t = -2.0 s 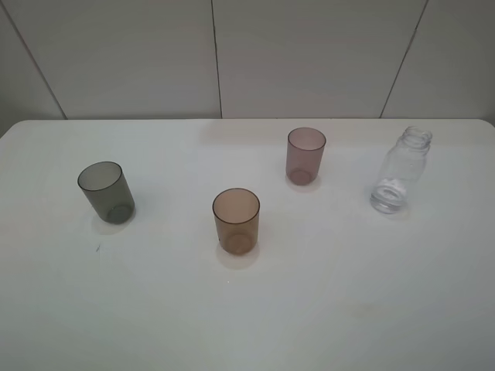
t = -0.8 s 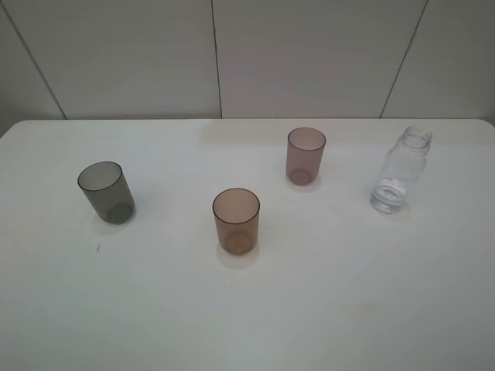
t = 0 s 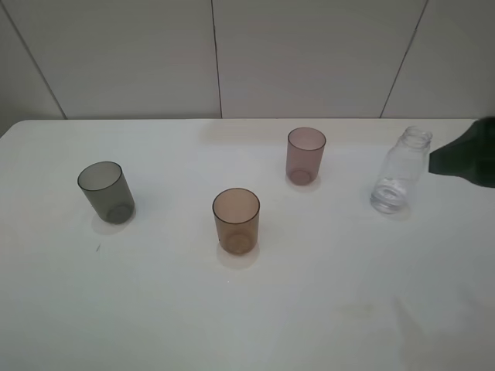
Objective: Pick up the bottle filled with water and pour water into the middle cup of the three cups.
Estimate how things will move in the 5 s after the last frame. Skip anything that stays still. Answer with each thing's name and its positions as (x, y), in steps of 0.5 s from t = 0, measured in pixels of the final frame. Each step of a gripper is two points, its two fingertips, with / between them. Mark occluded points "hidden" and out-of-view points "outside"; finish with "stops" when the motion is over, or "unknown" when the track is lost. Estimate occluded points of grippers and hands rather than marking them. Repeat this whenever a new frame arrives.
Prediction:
clear plastic bottle: (401, 170) (401, 170) (401, 170) (401, 170) (401, 170) (401, 170) (401, 170) (401, 170) (400, 170) (400, 168) (398, 157)
black robot gripper: (430, 162)/(492, 151) (368, 194)/(434, 190) (374, 196)/(440, 191) (373, 206)/(436, 203) (373, 187)/(434, 188) (372, 167)/(432, 171) (368, 169)/(428, 172) (367, 168)/(426, 172) (373, 162)/(424, 166) (379, 161)/(420, 164) (375, 155)/(418, 151)

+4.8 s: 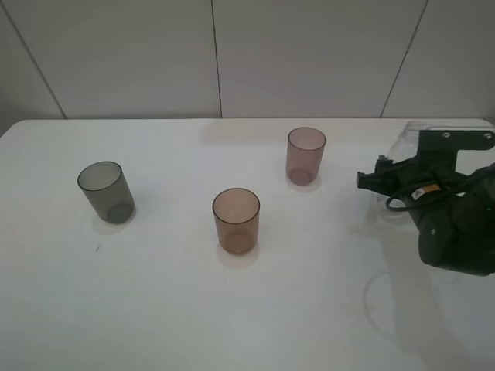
clear plastic bottle: (401, 165) (392, 147) (365, 159) (333, 163) (312, 175) (304, 186) (291, 176) (282, 170) (279, 172) (280, 168) (284, 162)
black robot gripper: (382, 160)/(423, 162) (363, 150)/(408, 136) (336, 171)/(372, 142) (309, 179)/(338, 144) (297, 196)/(317, 151) (301, 208)/(307, 147) (289, 203)/(290, 136) (281, 200)/(276, 133) (281, 201)/(269, 136) (289, 200)/(268, 137) (294, 198)/(264, 139)

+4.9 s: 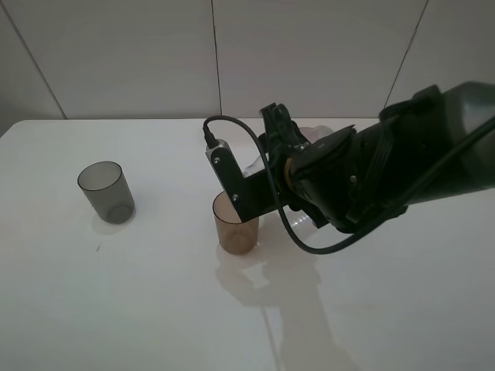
clear plastic bottle: (283, 162) (286, 157) (288, 153) (291, 150) (290, 147) (284, 142) (281, 140) (281, 140) (281, 149) (284, 161) (299, 172)
black robot gripper: (294, 199)/(265, 140) (295, 192)/(263, 136) (297, 187)/(263, 131) (299, 184)/(264, 129) (299, 182)/(262, 129) (292, 177)/(253, 123) (290, 173)/(249, 123) (291, 170)/(247, 126) (293, 183)/(251, 132) (290, 194)/(269, 140) (279, 197)/(308, 151)

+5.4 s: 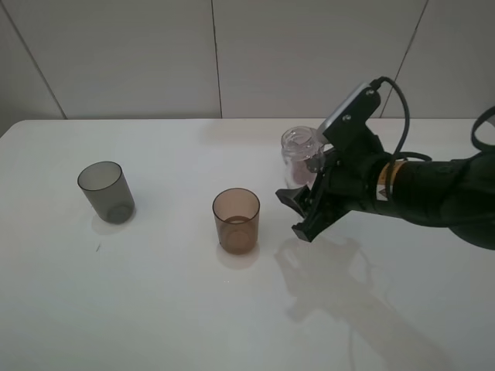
clear plastic bottle: (315, 173) (362, 161) (360, 170) (358, 179) (357, 189) stops
black robot gripper: (279, 194)/(319, 158) (334, 161)/(379, 157) (330, 166)/(379, 161) (326, 171)/(379, 166) (323, 176)/(379, 170) (345, 121)/(412, 112) (367, 98)/(438, 99) (370, 115)/(437, 121) outside outside outside

